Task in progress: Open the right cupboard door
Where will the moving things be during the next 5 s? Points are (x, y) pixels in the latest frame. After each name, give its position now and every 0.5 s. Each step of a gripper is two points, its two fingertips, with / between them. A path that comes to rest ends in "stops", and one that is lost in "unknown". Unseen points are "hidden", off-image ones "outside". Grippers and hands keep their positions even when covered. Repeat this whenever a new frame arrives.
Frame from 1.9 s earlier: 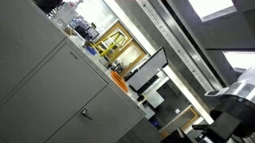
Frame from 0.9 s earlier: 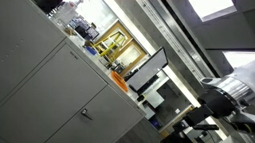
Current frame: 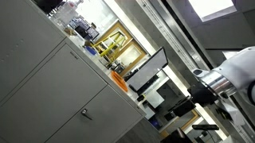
gripper: (169, 112)/(166, 117) (158, 102)/(153, 110) (143, 95)/(139, 104) (133, 100)/(128, 108) (133, 100)/(128, 108) (124, 99)/(119, 108) (112, 99)/(108, 109) (108, 102)/(104, 112) (106, 102)/(102, 111) (101, 105)/(96, 115) (97, 109)/(91, 119)

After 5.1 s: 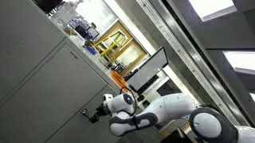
gripper: (97, 110)/(90, 119) (92, 112)/(85, 122) (92, 113)/(85, 123) (94, 113)/(87, 122) (94, 114)/(86, 123) (92, 114)/(84, 123) (91, 114)/(84, 122) (91, 113)/(83, 122) (90, 115)/(81, 124) stops

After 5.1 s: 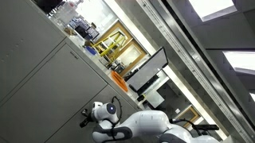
grey metal cupboard door with handle: (100, 122) (100, 122) (100, 122) (100, 122) (100, 122) (100, 122) (100, 123) (101, 124) (101, 124) (103, 126) (105, 127)
gripper: (89, 116)/(81, 124) (88, 116)/(80, 124) (87, 117)/(82, 123) (86, 118)/(85, 120) (85, 119)/(85, 120) (84, 121)/(83, 122) (82, 124)/(81, 125) (85, 127)/(84, 128) (86, 131)/(85, 132) (86, 137)/(86, 138) (90, 139)/(88, 141)

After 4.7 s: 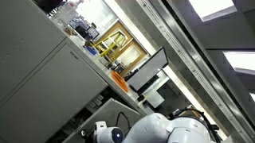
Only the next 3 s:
grey metal cupboard door with handle: (104, 126) (106, 127) (109, 129) (112, 130) (116, 131) (120, 131) (124, 131)
gripper: (87, 138)/(86, 140) (92, 138)/outside (101, 137)/outside (106, 141)/outside outside outside (111, 141)/outside

